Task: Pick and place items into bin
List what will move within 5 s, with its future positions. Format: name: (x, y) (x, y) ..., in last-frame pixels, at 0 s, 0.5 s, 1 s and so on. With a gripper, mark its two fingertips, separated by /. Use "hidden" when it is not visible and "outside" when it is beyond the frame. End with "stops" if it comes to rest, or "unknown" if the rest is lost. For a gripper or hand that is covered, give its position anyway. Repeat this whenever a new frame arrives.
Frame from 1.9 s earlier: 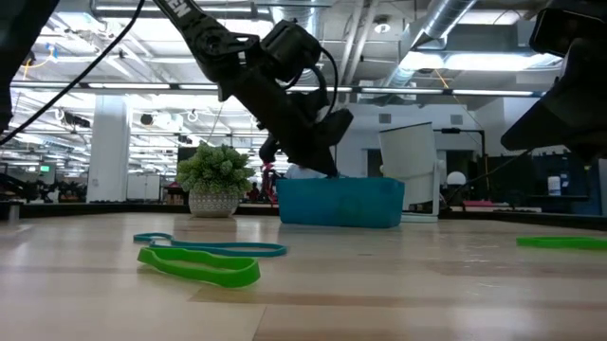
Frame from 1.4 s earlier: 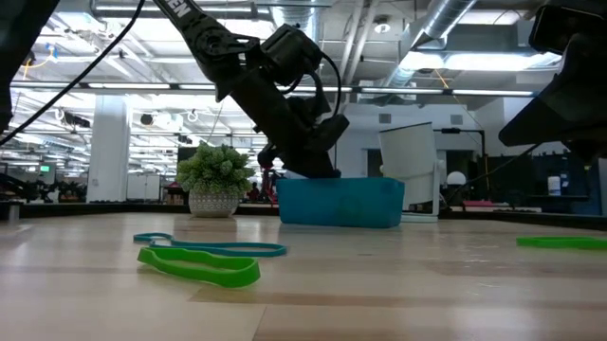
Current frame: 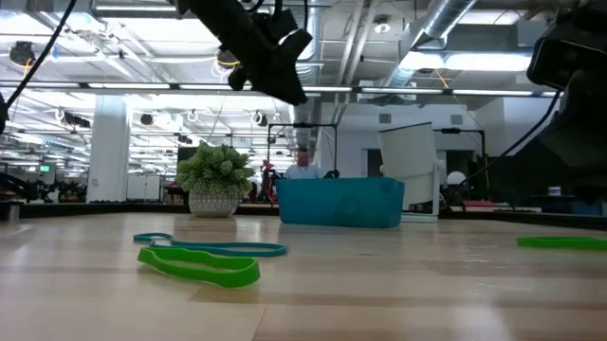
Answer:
teal rubber band: (211, 245) (211, 245) (211, 245) (211, 246) (211, 246) (245, 178) (287, 93) (314, 93) (329, 138) hidden hidden
robot's left gripper: (299, 102)/(305, 101) (257, 97)/(255, 89) (161, 136)/(154, 133) (172, 162)/(158, 157) (161, 230)/(141, 232) (168, 264)/(156, 270) (258, 114)/(258, 114) (320, 55)/(320, 55) (320, 128)/(320, 128) (314, 151)/(317, 152) (318, 113)/(325, 112)
robot's right gripper: (499, 181)/(499, 181) (502, 180)/(502, 180) (480, 178)/(480, 178) (429, 146)/(429, 146) (417, 106)/(399, 122) (413, 106)/(395, 126) (450, 137)/(435, 155) outside outside outside outside/(573, 240)

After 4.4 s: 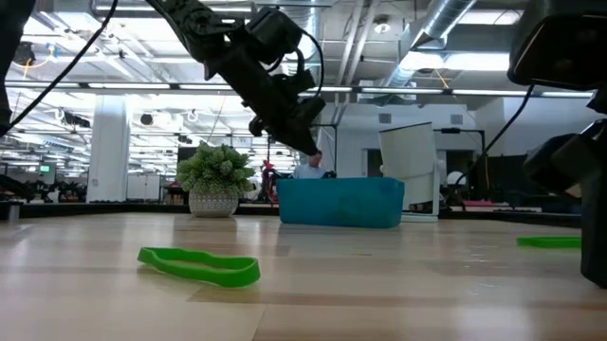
green rubber band: (564, 242) (564, 242) (564, 242) (564, 242) (564, 242) (482, 182) (377, 154) hidden hidden hidden hidden
robot's left gripper: (314, 153)/(315, 153) (316, 131)/(323, 131) (305, 68)/(307, 61) (291, 79)/(292, 72) (292, 78)/(292, 71) (288, 80)/(289, 71) (270, 72)/(269, 61) (266, 72)/(265, 63) (245, 48)/(240, 33) (204, 48)/(180, 24) (218, 214)/(191, 221)
robot's right gripper: outside outside/(586, 271) (560, 148)/(548, 157) (587, 235)/(573, 231) (582, 256)/(578, 253) (490, 178)/(490, 178) (368, 133)/(368, 133) (368, 187)/(369, 187) (348, 159)/(353, 158) (362, 53)/(363, 60) (430, 15)/(424, 30)

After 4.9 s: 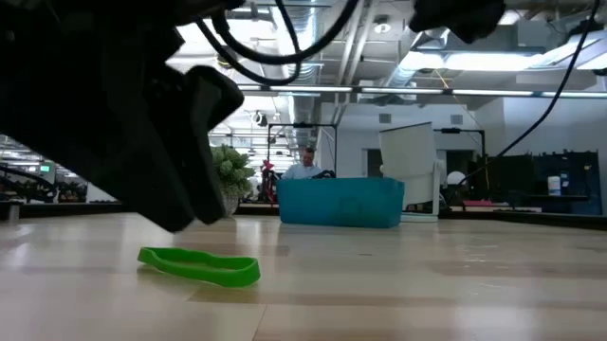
green rubber band: (199, 266) (199, 266) (199, 266) (202, 263) (205, 260) (304, 134) (317, 131) (336, 148) (343, 166) (340, 173) (341, 172)
robot's left gripper: (213, 213)/(184, 220) (233, 218)/(211, 225) (230, 224)/(206, 229) (224, 276)/(200, 290) (246, 251)/(246, 251) (298, 119)/(298, 119) (321, 125)/(321, 125) (329, 134)/(329, 134) (346, 156)/(346, 156) (345, 164)/(345, 164) (345, 164)/(345, 164)
robot's right gripper: (419, 17)/(413, 31) outside/(442, 13) outside/(453, 15) outside/(453, 16) outside/(446, 18) (523, 27)/(513, 45) outside outside outside outside outside

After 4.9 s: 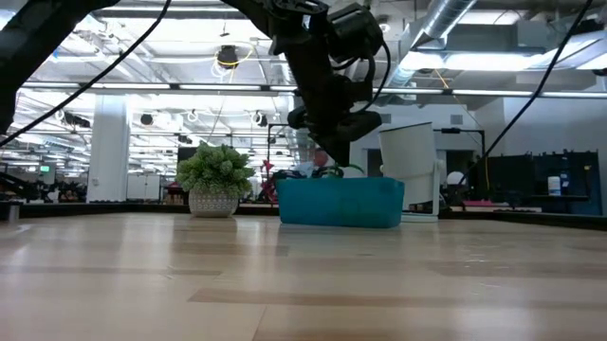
robot's left gripper: (344, 164)/(344, 164) (351, 165)/(351, 165) (361, 202)/(361, 202) (361, 202)/(364, 204) (340, 128)/(346, 130) outside outside outside outside outside outside
robot's right gripper: outside outside outside outside outside outside outside outside outside outside/(520, 11) (534, 20)/(519, 32)

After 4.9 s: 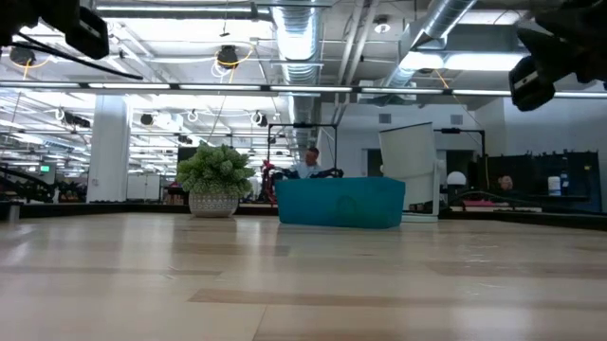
robot's left gripper: outside (107, 35)/(86, 18) (105, 43)/(84, 28) stops
robot's right gripper: (536, 19)/(521, 31) (530, 30)/(516, 40) (530, 36)/(516, 46) stops

